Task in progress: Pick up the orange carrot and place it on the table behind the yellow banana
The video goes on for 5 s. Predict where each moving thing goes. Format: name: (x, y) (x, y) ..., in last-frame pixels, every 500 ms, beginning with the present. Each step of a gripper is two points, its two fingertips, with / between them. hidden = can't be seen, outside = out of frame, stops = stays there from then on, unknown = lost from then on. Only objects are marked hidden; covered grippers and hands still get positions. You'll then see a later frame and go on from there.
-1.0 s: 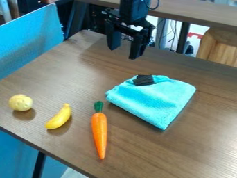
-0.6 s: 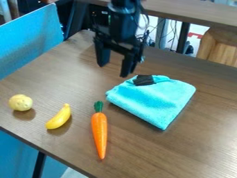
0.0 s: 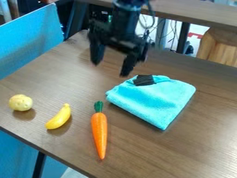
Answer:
orange carrot: (99, 130) (99, 130) (99, 130) (99, 130) (100, 130) (88, 93) (75, 56) (68, 48) (64, 59) (61, 62) (58, 64)
black robot gripper: (96, 65)/(123, 76) (90, 99)/(118, 111) (80, 128)/(107, 138) (83, 132)/(111, 139) (88, 135)/(116, 140) (78, 97)/(101, 102) (68, 59)/(86, 63) (62, 51)/(77, 54) (58, 62)/(71, 65) (53, 62)/(69, 66) (47, 62)/(66, 66)

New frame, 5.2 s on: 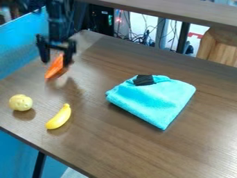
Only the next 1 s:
orange carrot: (57, 65) (60, 65) (62, 65)
black robot gripper: (45, 62)/(66, 67) (56, 60)/(76, 66) (62, 58)/(82, 65)

